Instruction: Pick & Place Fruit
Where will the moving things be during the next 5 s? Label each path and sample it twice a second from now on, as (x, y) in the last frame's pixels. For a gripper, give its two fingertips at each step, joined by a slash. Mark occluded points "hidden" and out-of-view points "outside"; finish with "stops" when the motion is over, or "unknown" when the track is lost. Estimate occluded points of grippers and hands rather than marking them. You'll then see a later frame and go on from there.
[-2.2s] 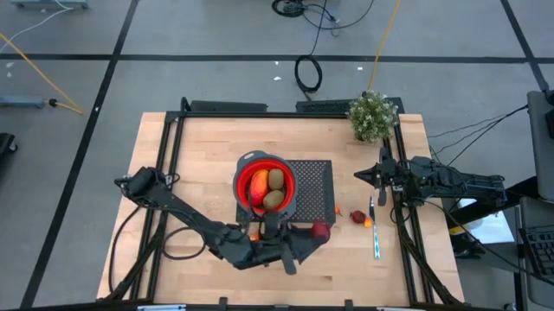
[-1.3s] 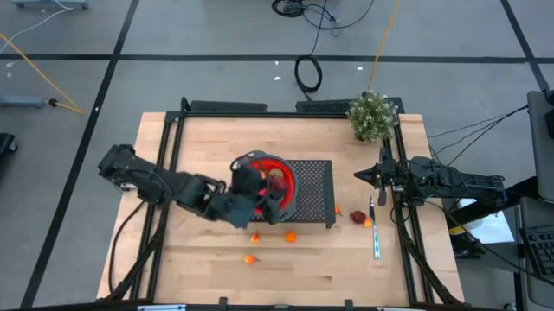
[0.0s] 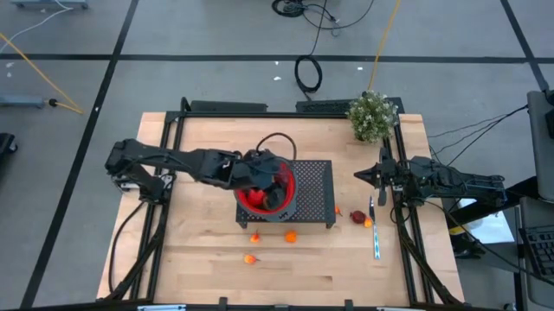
dark red plum: (280, 176) (284, 184) (286, 187) stops
robot's left gripper: (280, 173)/(287, 184) (283, 181)/(290, 191) (283, 183)/(290, 193) (281, 186)/(288, 196) (280, 185)/(289, 197) (275, 184)/(286, 196) (267, 196)/(277, 205) (260, 245)/(266, 249) (257, 275)/(262, 279) (252, 288)/(254, 293) (243, 256)/(245, 262)

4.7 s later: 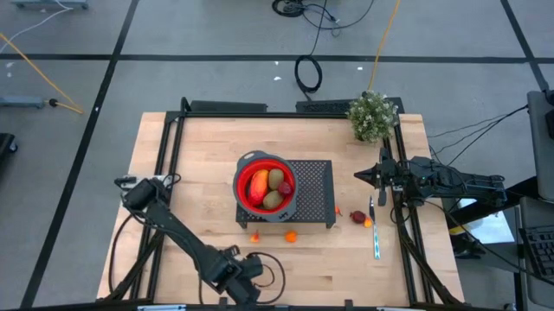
robot's left gripper: (247, 278)/(249, 283) (249, 253)/(250, 258) (257, 253)/(257, 259) (256, 253)/(257, 259) (256, 247)/(258, 264) (252, 252)/(252, 271) (253, 256)/(252, 272) (258, 259)/(256, 274) (258, 261)/(256, 272) (257, 265)/(257, 273) (263, 271)/(264, 279)

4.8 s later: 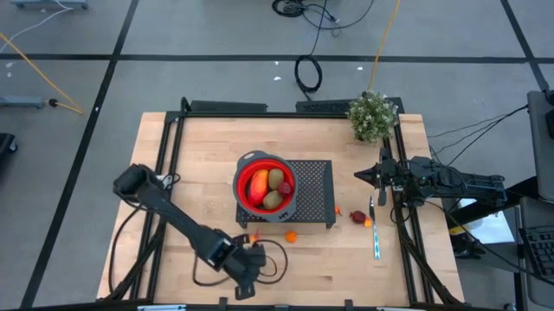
yellow-orange cherry: hidden hidden hidden (287, 251) (282, 225) (278, 200) (280, 194) (285, 194) (276, 183) (261, 170) (262, 169)
robot's left gripper: (257, 269)/(257, 277) (279, 260)/(280, 269) (292, 249)/(292, 259) (293, 246)/(292, 258) (287, 210)/(287, 217) (280, 189)/(281, 191) (280, 192)/(285, 199) (287, 187)/(292, 195) (277, 177)/(281, 184) (263, 167)/(268, 173) (264, 164)/(268, 170)

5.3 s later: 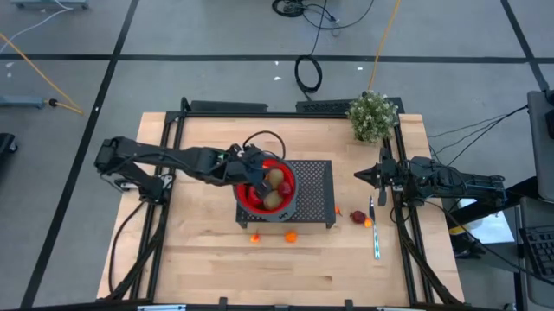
robot's left gripper: (263, 165)/(268, 171) (265, 167)/(269, 172) (263, 165)/(271, 174) (260, 160)/(270, 172) (255, 185)/(264, 194) (263, 228)/(269, 236) (263, 263)/(273, 268) (253, 275)/(267, 279) (241, 258)/(255, 262) (248, 244)/(263, 248) (249, 240)/(263, 245)

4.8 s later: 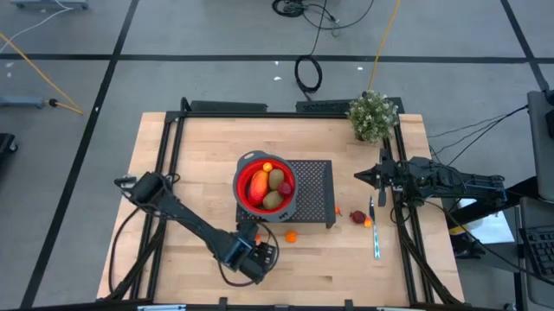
red-orange cherry: (255, 238) (256, 238) (258, 238) (260, 240) (263, 243) (265, 247) (265, 256) (280, 266) (302, 258) (307, 237) (302, 222)
robot's left gripper: (249, 242)/(263, 246) (249, 238)/(263, 243) (250, 236)/(264, 240) (251, 235)/(265, 240) (256, 243)/(270, 248) (256, 242)/(270, 247) (258, 257)/(272, 263) (276, 267)/(288, 275) (305, 256)/(313, 267) (311, 237)/(314, 247) (302, 218)/(300, 221)

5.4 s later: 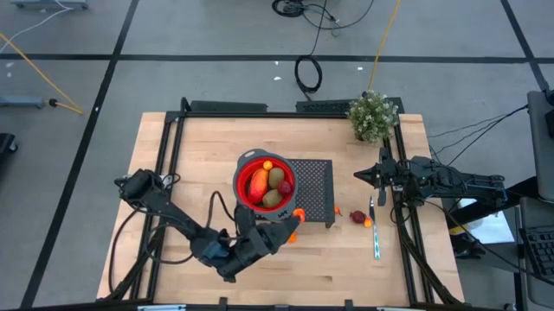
red-orange cherry: (299, 215) (283, 198) (263, 175) (262, 151) (249, 187) hidden (248, 181) hidden (248, 181) stops
robot's left gripper: (301, 216)/(298, 217) (281, 209)/(291, 219) (258, 173)/(274, 182) (254, 153)/(267, 160) (258, 165)/(270, 171) (261, 173)/(273, 179) (295, 191)/(303, 198) (274, 176)/(283, 184) (231, 160)/(240, 167) (199, 153)/(208, 158) (202, 163)/(211, 167)

